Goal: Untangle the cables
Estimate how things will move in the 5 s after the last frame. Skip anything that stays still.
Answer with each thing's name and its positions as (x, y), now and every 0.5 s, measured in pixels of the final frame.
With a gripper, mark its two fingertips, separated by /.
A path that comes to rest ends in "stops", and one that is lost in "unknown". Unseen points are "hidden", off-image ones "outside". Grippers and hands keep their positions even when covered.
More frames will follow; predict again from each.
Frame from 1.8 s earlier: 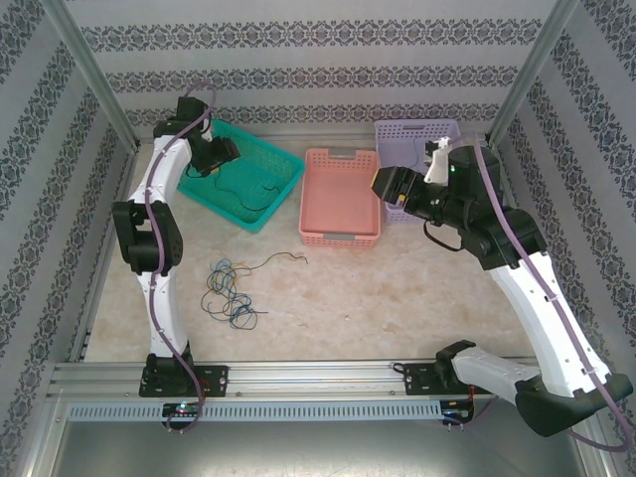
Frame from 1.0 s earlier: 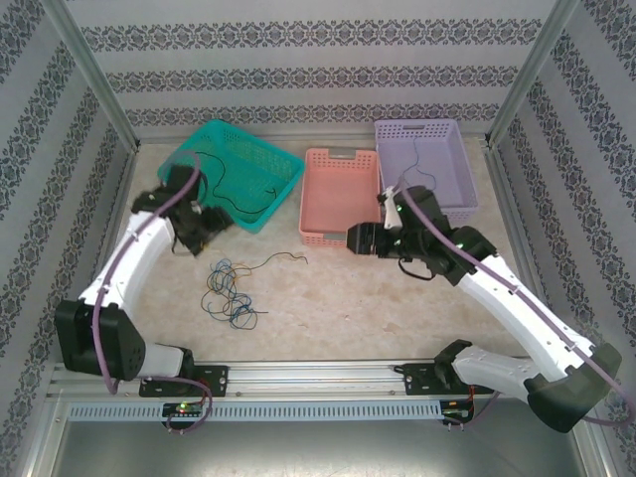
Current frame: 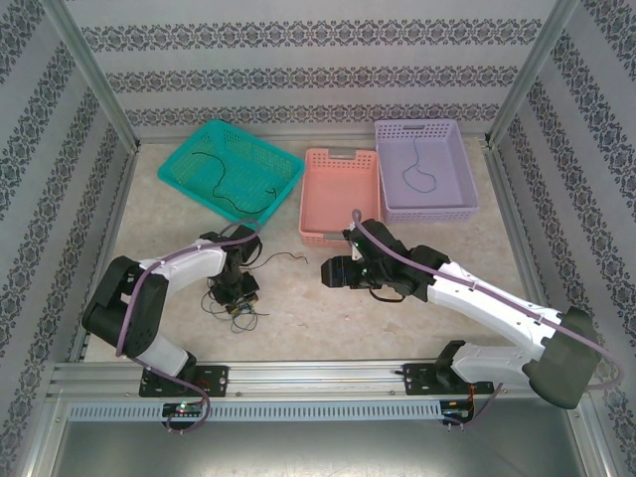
black cable: (249, 288) (292, 263) (301, 262) (305, 250) (300, 241) (296, 242) (300, 238) (297, 233) (291, 228) (298, 243) (314, 272)
blue cable: (231, 298) (284, 270) (293, 262) (293, 244) (293, 238) (290, 240) (292, 238) (289, 235) (269, 232) (276, 248) (301, 278)
orange cable: (231, 280) (294, 250) (305, 241) (305, 227) (301, 221) (298, 222) (301, 220) (296, 218) (273, 213) (283, 230) (315, 262)
robot's left gripper: (239, 310)/(249, 305) (291, 269)/(292, 269) (293, 262)/(294, 262) (297, 235)/(298, 236) (298, 227)/(299, 228) (294, 228)/(294, 229) (298, 225)/(298, 225) (299, 225)/(299, 225) (282, 221)/(283, 221) (243, 258)/(252, 260) (233, 278)/(257, 278)
robot's right gripper: (325, 275)/(345, 275) (338, 255)/(356, 267) (344, 239)/(354, 263) (315, 245)/(320, 276) (284, 233)/(286, 259) (301, 241)/(304, 267) (313, 268)/(330, 259) (289, 256)/(304, 243) (307, 238)/(307, 237) (360, 235)/(360, 235) (349, 249)/(349, 249)

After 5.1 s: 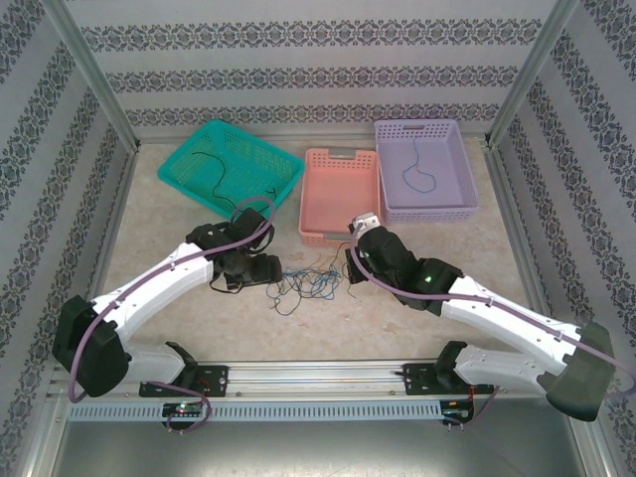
black cable: (317, 277) (321, 277) (326, 271) (326, 265) (320, 271) (336, 272) (334, 272) (327, 266) (319, 258) (324, 257) (385, 253)
blue cable: (306, 284) (307, 284) (290, 280) (262, 279) (252, 297) (282, 302) (280, 302) (255, 297) (216, 291) (208, 292) (194, 289)
orange cable: (321, 268) (321, 268) (307, 266) (282, 266) (270, 275) (289, 278) (287, 278) (267, 275) (238, 270) (234, 273) (226, 277)
robot's left gripper: (248, 281)/(274, 277) (287, 288)/(306, 259) (286, 290)/(288, 286) (241, 275)/(241, 274) (210, 295)/(210, 293) (222, 303)/(231, 282) (259, 311)/(267, 288) (233, 289)/(233, 288) (196, 292)/(196, 291) (181, 288)/(181, 287) (177, 280)/(177, 279)
robot's right gripper: (351, 250)/(351, 250) (367, 255)/(367, 255) (381, 252)/(381, 252) (408, 237)/(408, 237) (413, 228)/(413, 228) (417, 222)/(417, 222) (414, 225)/(414, 225) (433, 222)/(434, 222) (453, 214)/(453, 214) (482, 203)/(482, 203) (488, 209)/(489, 209)

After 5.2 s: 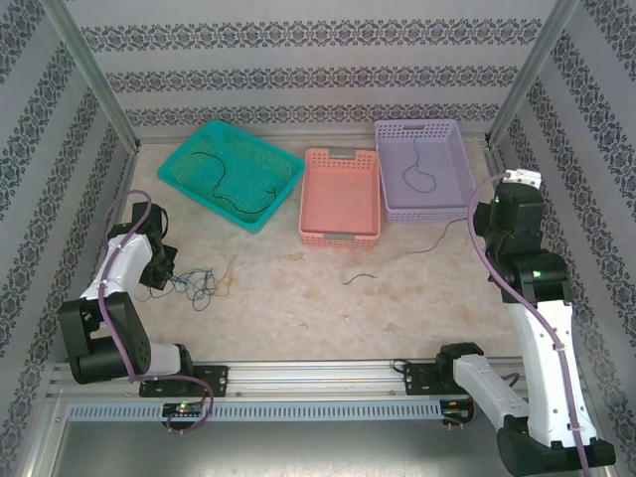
black cable: (423, 250) (399, 253) (375, 255) (355, 255) (350, 251) (346, 246) (344, 247) (330, 231) (313, 196) (274, 162) (240, 132)
blue cable: (186, 286) (205, 285) (223, 284) (238, 283) stops
orange cable: (222, 278) (240, 280) (259, 282) (274, 284) stops
robot's left gripper: (163, 278)/(163, 278) (216, 272)/(222, 264) (220, 231)/(231, 209) (289, 177)/(297, 166) (325, 191)/(332, 171) (341, 196)/(345, 166) (349, 197)/(351, 170) (337, 173)/(337, 172) (304, 88)/(304, 88) (260, 6)/(260, 6) outside
robot's right gripper: (501, 206)/(502, 206) (439, 194)/(440, 194) (392, 173)/(393, 172) (361, 177)/(361, 177) (352, 179)/(352, 178) (344, 172)/(344, 172) (338, 172)/(338, 172) (335, 199)/(338, 193) (360, 193)/(390, 173) (361, 198)/(387, 196) (331, 210)/(354, 210)

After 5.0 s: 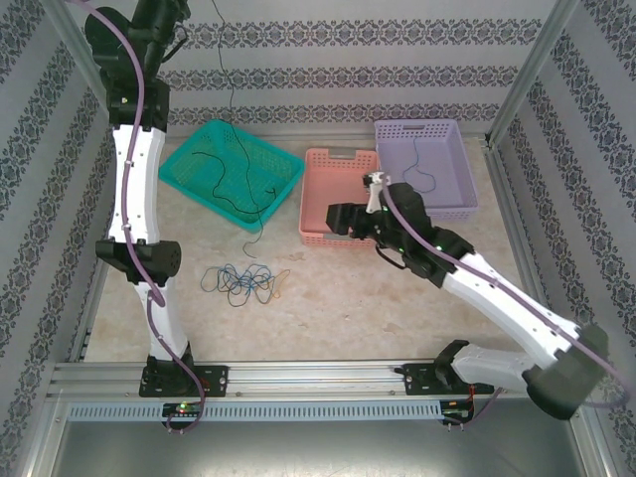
black cable: (240, 132) (240, 125) (237, 120) (245, 125) (237, 149) (238, 174) (235, 187) (230, 191) (229, 192) (231, 192) (241, 192)
black cable: (232, 187) (232, 187) (232, 187) (232, 187) (232, 187) (232, 187) (232, 187) (232, 187) (232, 187) (235, 186) (247, 186)
robot's left gripper: outside outside outside outside (196, 54)/(196, 54) (197, 87)/(197, 87) (205, 121)/(210, 116) (187, 156)/(212, 131) (218, 229)/(242, 209) (228, 232)/(241, 223) (210, 227)/(214, 225)
robot's right gripper: (330, 210)/(353, 210) (272, 214)/(295, 212) (249, 192)/(267, 190) (258, 176)/(258, 176) (251, 134)/(252, 134) (254, 178)/(255, 178) (258, 156)/(276, 157) (289, 164)/(309, 164) (327, 189)/(347, 189) (343, 207)/(363, 208) (346, 211)/(366, 211)

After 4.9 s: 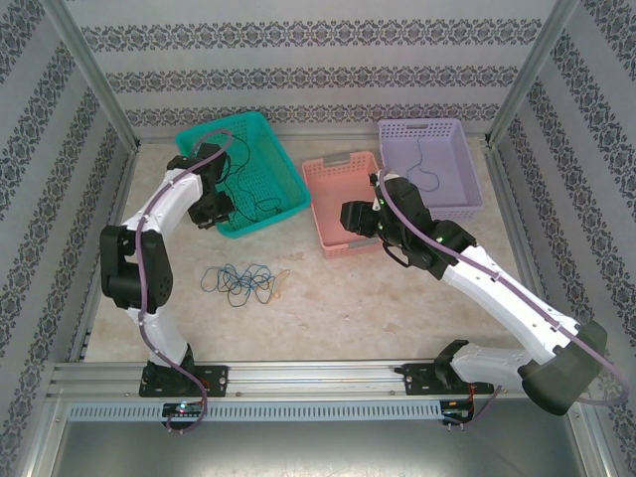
blue cable: (238, 283) (238, 283) (238, 283) (239, 283) (240, 283) (241, 283) (243, 283) (248, 284) (252, 284) (269, 288) (289, 285)
orange cable: (274, 284) (274, 284) (274, 284) (274, 284) (274, 284) (274, 284) (275, 285) (279, 287) (282, 289) (337, 286) (389, 276)
teal basket: (243, 174) (245, 182) (245, 188) stops
robot's left gripper: (215, 225)/(219, 223) (202, 232)/(206, 232) (189, 239)/(212, 238) (203, 290)/(224, 272) (226, 297)/(240, 274) (232, 300)/(246, 279) (233, 299)/(245, 282) (233, 300)/(245, 282) (242, 297)/(246, 292) (245, 298)/(245, 298) (245, 298)/(245, 298)
robot's right gripper: (346, 210)/(366, 211) (347, 213)/(367, 213) (348, 219)/(367, 220) (312, 263)/(329, 264) (286, 280)/(300, 287) (283, 276)/(292, 283) (276, 267)/(289, 278) (281, 273)/(284, 276) (303, 275)/(304, 275) (381, 266)/(381, 267) (427, 245)/(427, 245)

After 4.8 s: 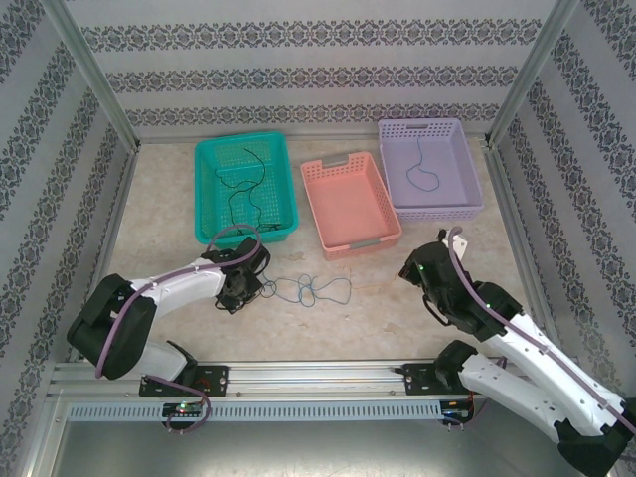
orange cable: (374, 280) (411, 270) (443, 256) (414, 234) (384, 228) (372, 218) (370, 216) (370, 216) (372, 217) (373, 224) (367, 196)
robot's left gripper: (245, 298)/(246, 297) (245, 298)/(245, 298) (245, 298)/(245, 298) (258, 270)/(280, 252) (296, 227)/(316, 214) (337, 222)/(349, 217) (342, 227)/(350, 224) (344, 228)/(351, 226) (349, 226)/(349, 226) (330, 241)/(331, 241) (342, 238)/(342, 238)
robot's right gripper: (414, 257)/(415, 257) (448, 235)/(448, 236) (492, 215)/(493, 216) (438, 200)/(439, 200) (391, 207)/(391, 207) (374, 207)/(375, 207) (373, 205)/(373, 204) (372, 204)/(372, 204) (373, 205)/(373, 205) (420, 176)/(420, 176) (398, 144)/(399, 145)

